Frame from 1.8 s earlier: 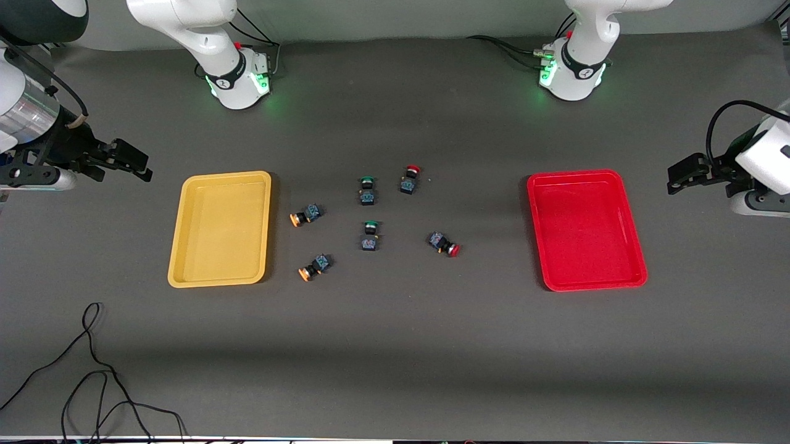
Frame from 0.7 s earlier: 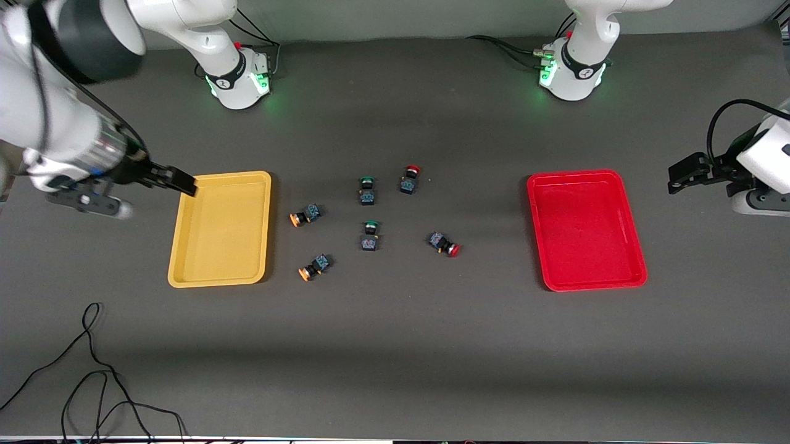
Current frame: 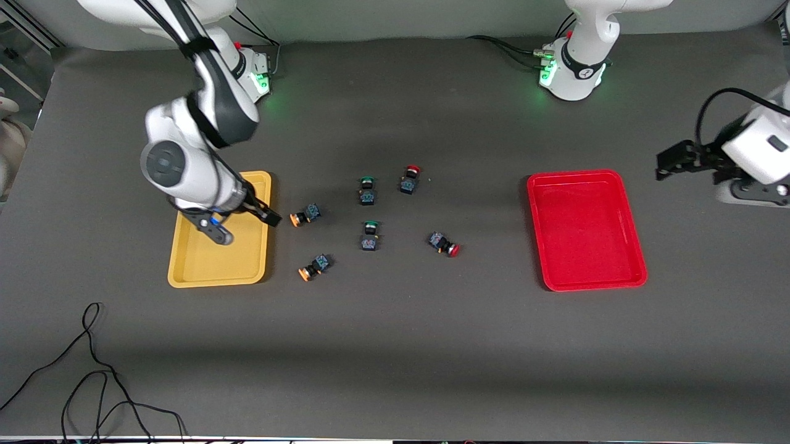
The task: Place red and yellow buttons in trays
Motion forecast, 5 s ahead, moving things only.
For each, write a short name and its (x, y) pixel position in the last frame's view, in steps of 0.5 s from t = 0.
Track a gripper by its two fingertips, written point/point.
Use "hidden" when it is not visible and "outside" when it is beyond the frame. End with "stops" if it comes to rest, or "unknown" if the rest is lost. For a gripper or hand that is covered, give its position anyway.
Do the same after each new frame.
yellow push button: (305, 216) (305, 216) (305, 216) (303, 215) (257, 210) (235, 206) (232, 205) (233, 207) (235, 208) hidden hidden
robot's left gripper: (658, 175)/(711, 179) (532, 147)/(582, 155) (424, 120)/(466, 130) (407, 146)/(444, 155) (406, 178)/(437, 184) (400, 184)/(430, 189) (396, 181)/(425, 187) (394, 180)/(424, 186) (396, 180)/(417, 183) (407, 192)/(420, 193) (475, 211)/(490, 210)
robot's right gripper: (252, 198)/(278, 219) (288, 206)/(308, 229) (299, 203)/(315, 223) (303, 210)/(311, 220) (256, 204)/(265, 214) (231, 198)/(241, 208) (229, 200)/(238, 209) (215, 203)/(237, 224) (232, 221)/(256, 247) (286, 246)/(307, 271) (304, 252)/(324, 274)

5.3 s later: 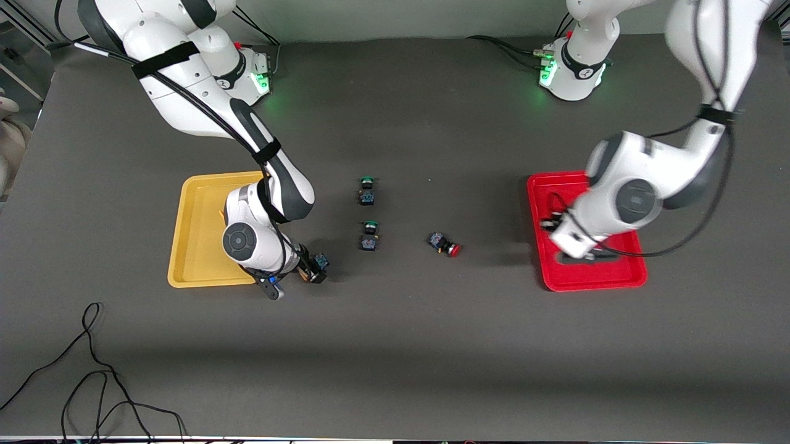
yellow push button: (315, 266) (309, 259) (281, 254) (252, 248) (230, 246) stops
red push button: (552, 224) (568, 241) stops
red push button: (443, 244) (443, 244) (443, 244) (443, 244) (443, 244) (443, 244) (448, 246) (490, 242) (568, 229) (594, 228) (597, 231)
robot's left gripper: (544, 227)/(559, 226) (563, 244)/(577, 243) (556, 248)/(591, 243) (468, 247)/(497, 228) (433, 251)/(452, 227) (436, 255)/(450, 236) (439, 254)/(447, 243) (484, 245)/(497, 237) (567, 231)/(583, 229) (595, 230)/(610, 231) (602, 232)/(636, 235)
robot's right gripper: (306, 254)/(323, 274) (308, 257)/(317, 268) (243, 245)/(253, 256) (234, 242)/(244, 251) (226, 243)/(236, 252) (223, 243)/(238, 256) (203, 242)/(226, 261) (158, 203)/(191, 217) (136, 171)/(177, 173) (109, 165)/(155, 163) (98, 163)/(145, 160)

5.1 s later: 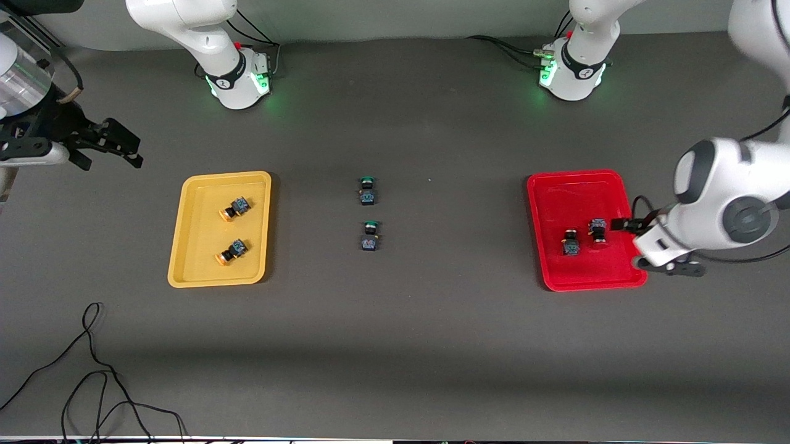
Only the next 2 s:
robot's left gripper: (616, 228)/(655, 231) (660, 184)/(707, 189) (660, 169)/(711, 175) (665, 163)/(718, 169) (666, 164)/(718, 168)

